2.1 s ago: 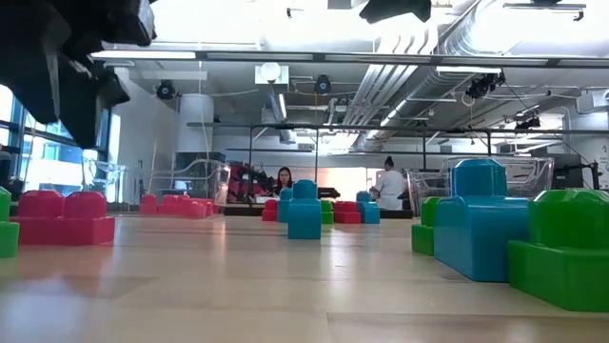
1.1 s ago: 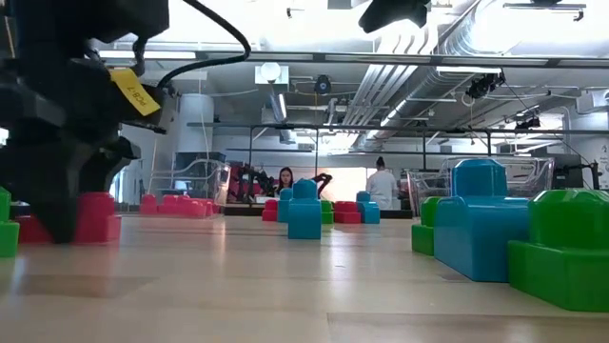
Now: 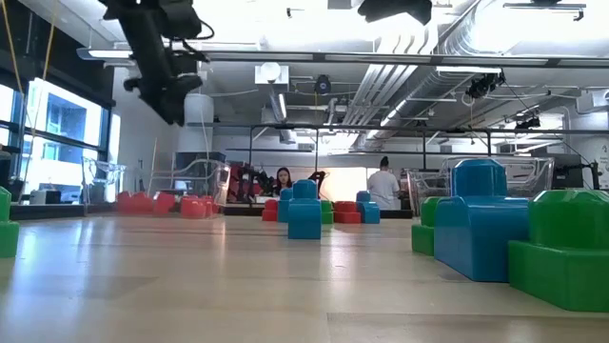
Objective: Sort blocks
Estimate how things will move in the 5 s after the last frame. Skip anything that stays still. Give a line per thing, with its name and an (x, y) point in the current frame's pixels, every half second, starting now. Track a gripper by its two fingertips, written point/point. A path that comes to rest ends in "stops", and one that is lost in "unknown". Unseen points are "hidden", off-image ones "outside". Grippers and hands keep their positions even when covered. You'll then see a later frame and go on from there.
red block: (347, 212) (347, 212) (347, 212) (347, 212) (347, 212) (348, 212) (348, 212) (346, 213) (337, 213) (327, 214) (320, 214)
robot's left gripper: (175, 123)/(184, 124) (243, 64)/(251, 51) (246, 16)/(249, 3) outside outside outside outside outside outside outside outside
robot's right gripper: (366, 21)/(366, 21) (364, 33)/(364, 33) (329, 118)/(335, 121) (348, 183)/(348, 183) (354, 190)/(354, 190) (355, 192)/(355, 192) (348, 189)/(348, 189) (353, 198)/(353, 198) (343, 204)/(343, 204) (330, 197)/(330, 197) (310, 184)/(310, 184)

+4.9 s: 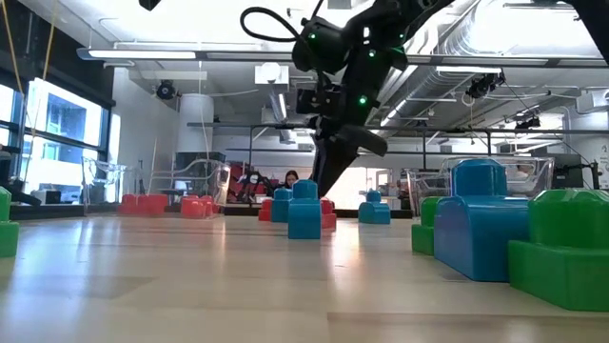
red block: (320, 214) (320, 214) (318, 215) (331, 216) (350, 217) (354, 218) (359, 218) stops
blue block: (304, 211) (304, 211) (304, 211) (297, 211) (284, 212) stops
robot's left gripper: outside outside outside outside outside outside outside outside outside outside (230, 4)/(230, 4)
robot's right gripper: (313, 186)/(313, 186) (315, 193)/(309, 187) (320, 219)/(308, 211) (329, 227)/(323, 225) (296, 189)/(295, 195) (341, 198)/(328, 194) (337, 200)/(325, 194) (337, 170)/(339, 179) (350, 196)/(383, 205) (345, 207)/(386, 218) (349, 225)/(385, 233)

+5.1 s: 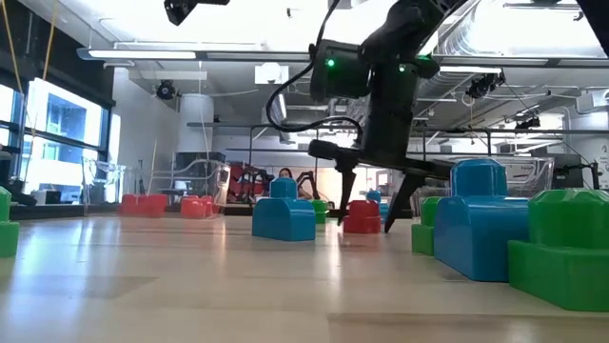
red block: (362, 217) (359, 191) (339, 58) hidden hidden hidden hidden hidden hidden (249, 16) (224, 74)
robot's left gripper: (230, 3)/(230, 3) outside outside outside outside outside outside outside outside outside (194, 126)/(201, 125)
robot's right gripper: (354, 226)/(382, 232) (353, 197)/(357, 198) (332, 61)/(332, 61) outside outside outside outside outside outside outside outside

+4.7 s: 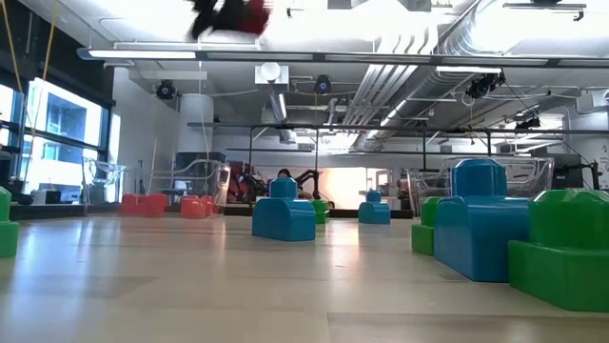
red block: (249, 16) (207, 112) (195, 178) (197, 196) stops
robot's left gripper: (258, 38)/(264, 31) (190, 151)/(198, 150) (171, 159)/(193, 156) (180, 96)/(203, 67) outside outside outside outside outside outside outside

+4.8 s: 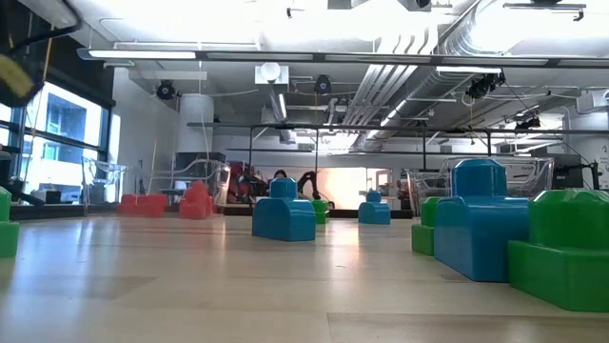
red block: (142, 206) (142, 206) (142, 206) (142, 206) (142, 206) (142, 206) (142, 206) (141, 206) (135, 205) (129, 205) (129, 205)
red block: hidden hidden hidden (38, 214) (38, 214) (75, 181) (136, 125) (184, 92) (179, 150) (175, 207) (175, 207)
robot's left gripper: outside (56, 173)/(56, 173) (6, 146)/(11, 147) (37, 151)/(67, 152) (53, 183)/(81, 185) (21, 233)/(50, 237) (85, 207)/(93, 205) (183, 96)/(192, 95) (168, 133)/(182, 136) (249, 94)/(261, 84) (274, 164)/(274, 164)
robot's right gripper: outside outside outside outside/(364, 1) outside/(362, 6) outside/(362, 6) outside/(362, 6) outside outside outside outside

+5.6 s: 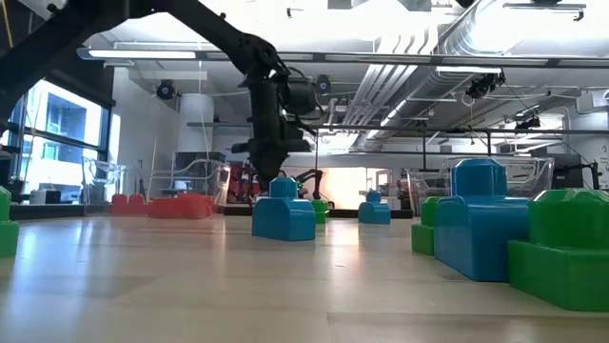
red block: hidden hidden hidden hidden (235, 213) (226, 215) (226, 215) (226, 215) (225, 215) (225, 209) (215, 169)
robot's left gripper: (270, 190)/(270, 190) (273, 196)/(273, 196) (272, 199)/(272, 199) (257, 203)/(257, 203) (243, 199)/(243, 199) (189, 165)/(189, 165) (203, 126)/(203, 126) (233, 146)/(244, 137) (221, 196)/(251, 189) (219, 230)/(244, 233) (222, 167)/(227, 165)

